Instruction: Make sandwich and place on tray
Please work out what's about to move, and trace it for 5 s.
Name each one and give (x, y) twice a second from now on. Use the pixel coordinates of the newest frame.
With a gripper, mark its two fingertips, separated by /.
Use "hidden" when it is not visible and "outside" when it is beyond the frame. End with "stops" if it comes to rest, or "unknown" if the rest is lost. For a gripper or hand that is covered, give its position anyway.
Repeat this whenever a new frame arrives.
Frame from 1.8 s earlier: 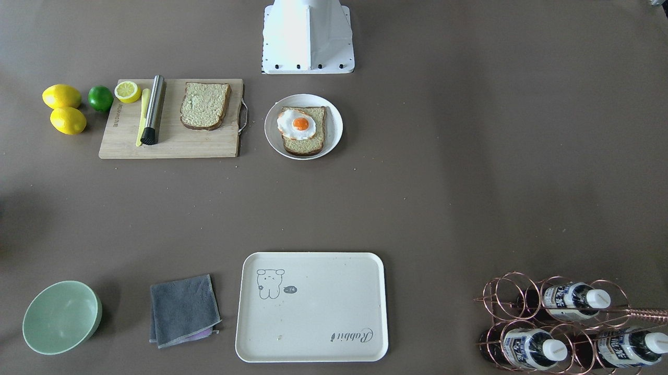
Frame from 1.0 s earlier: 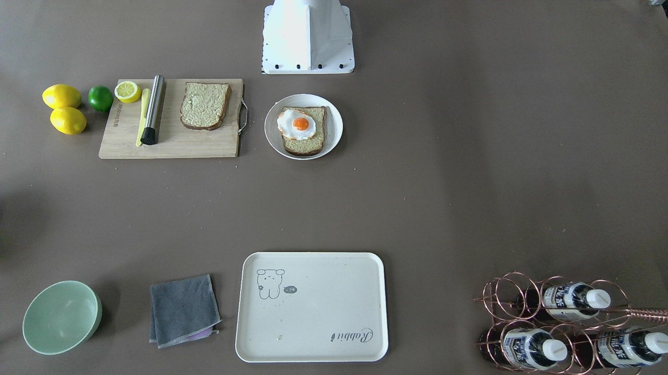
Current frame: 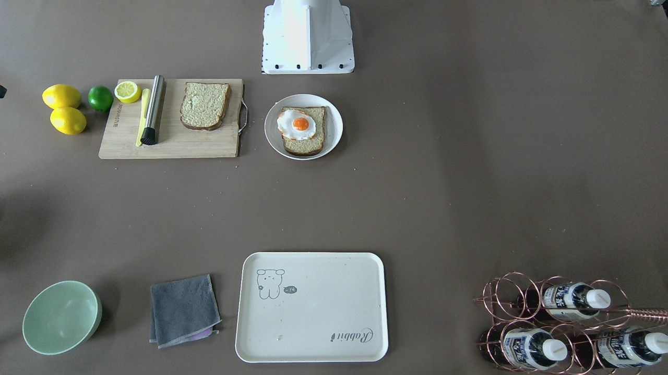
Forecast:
plain bread slice: (206, 105) (206, 105) (206, 105) (206, 105) (206, 105) (206, 105) (208, 105) (219, 100) (248, 105) (279, 111) (305, 117)
robot's right gripper: (12, 96)/outside (101, 98)/(66, 101) (158, 95)/(125, 98) (193, 94)/(162, 97) (201, 100)/(174, 103) (194, 103)/(185, 104) (196, 98)/(193, 98) (232, 93)/(230, 93) (276, 109)/(274, 109) (288, 113)/(286, 114) (290, 111)/(288, 111)

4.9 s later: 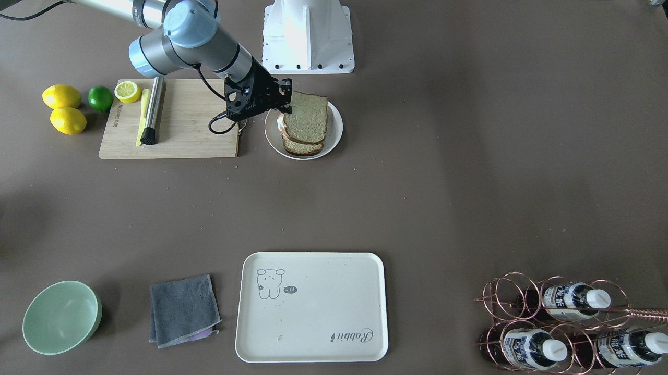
plain bread slice: (305, 117) (305, 118) (306, 119) (306, 119) (306, 119) (306, 119) (306, 119) (306, 119) (305, 127) (303, 137) (306, 177)
round white plate: (303, 126) (303, 126) (303, 126) (303, 126) (303, 126) (303, 126) (303, 126) (303, 126) (303, 135) (303, 145) (306, 186)
bread slice with fried egg: (303, 129) (303, 129) (303, 129) (303, 129) (303, 129) (303, 129) (303, 129) (303, 129) (302, 138) (302, 149) (305, 190)
robot's left gripper: outside outside outside/(638, 89) (544, 117)/(512, 110) (425, 118)/(394, 112) (371, 122)/(345, 117) (354, 125)/(335, 122) (347, 128)/(335, 126) (344, 129)/(339, 129) (341, 132)/(341, 132) (348, 180)/(348, 180)
robot's right gripper: (290, 111)/(288, 112) (294, 109)/(281, 114) (280, 109)/(249, 119) (214, 129)/(183, 135) (107, 140)/(74, 147) (39, 138)/(1, 147) outside outside outside outside outside

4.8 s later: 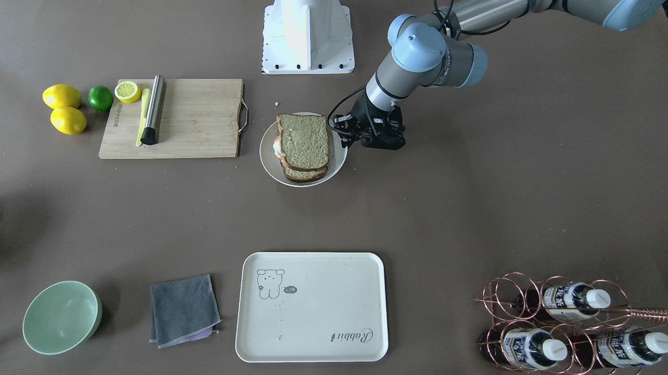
plain bread slice: (303, 142) (308, 213) (309, 261) (309, 282) (308, 287) stops
round white plate: (303, 150) (308, 221) (309, 269) (310, 290) (309, 295) stops
bread slice with fried egg: (302, 154) (307, 226) (308, 274) (308, 295) (307, 299) stops
robot's left gripper: (345, 148)/(345, 148) (356, 220)/(355, 220) (359, 272)/(358, 272) (361, 289)/(360, 289) (359, 291)/(357, 291) (370, 295)/(355, 295) (406, 281)/(390, 281) (510, 227)/(488, 225) (616, 164)/(588, 159) outside/(665, 113) outside

